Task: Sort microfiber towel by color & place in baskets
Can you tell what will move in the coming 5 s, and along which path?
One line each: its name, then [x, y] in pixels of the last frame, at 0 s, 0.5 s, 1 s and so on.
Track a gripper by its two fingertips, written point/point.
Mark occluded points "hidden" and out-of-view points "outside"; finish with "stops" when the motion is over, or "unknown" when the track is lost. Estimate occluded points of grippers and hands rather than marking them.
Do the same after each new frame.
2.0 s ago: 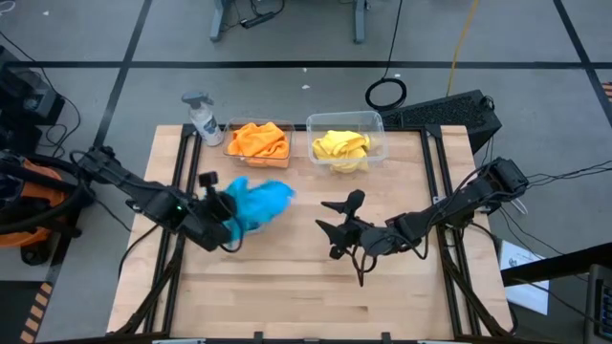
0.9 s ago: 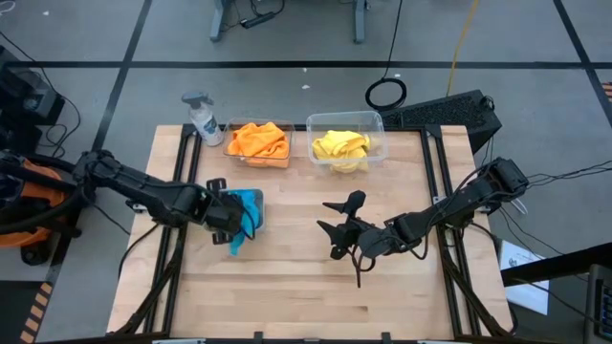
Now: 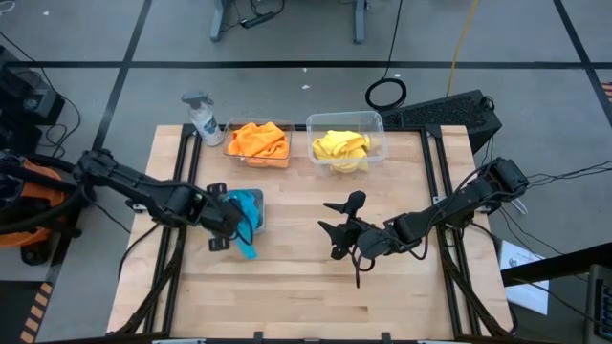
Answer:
robot's left gripper: [233, 215]/[233, 221] [238, 207]/[238, 207] [241, 211]/[241, 211] [236, 199]/[239, 211] [238, 209]/[239, 222] [244, 219]/[244, 220] [241, 213]/[241, 213] [242, 209]/[243, 213] [236, 204]/[237, 206] [240, 210]/[240, 210] [246, 190]/[247, 190]
robot's right gripper: [319, 220]/[324, 204] [319, 220]/[324, 204] [319, 222]/[323, 206] [319, 222]/[323, 205] [319, 222]/[324, 206] [320, 222]/[324, 206] [320, 222]/[324, 206] [320, 222]/[324, 206] [320, 224]/[324, 207] [320, 225]/[323, 208] [328, 232]/[330, 215]

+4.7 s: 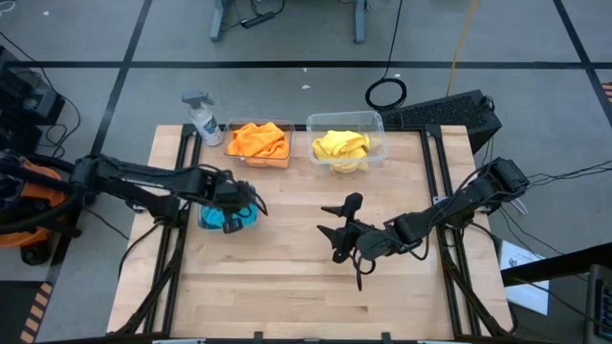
robot's left gripper: [241, 205]/[241, 205] [264, 188]/[264, 189] [271, 197]/[271, 198] [269, 200]/[269, 201] [266, 203]/[266, 203] [257, 205]/[257, 205] [256, 204]/[256, 205] [255, 203]/[255, 203] [252, 204]/[252, 204] [247, 204]/[247, 205] [242, 203]/[242, 203]
robot's right gripper: [318, 225]/[322, 208] [343, 233]/[343, 220] [370, 221]/[370, 220] [372, 225]/[372, 225] [369, 223]/[369, 223] [371, 230]/[371, 230] [373, 229]/[373, 229] [380, 224]/[380, 224] [386, 219]/[386, 219] [385, 212]/[385, 212] [384, 211]/[384, 211]

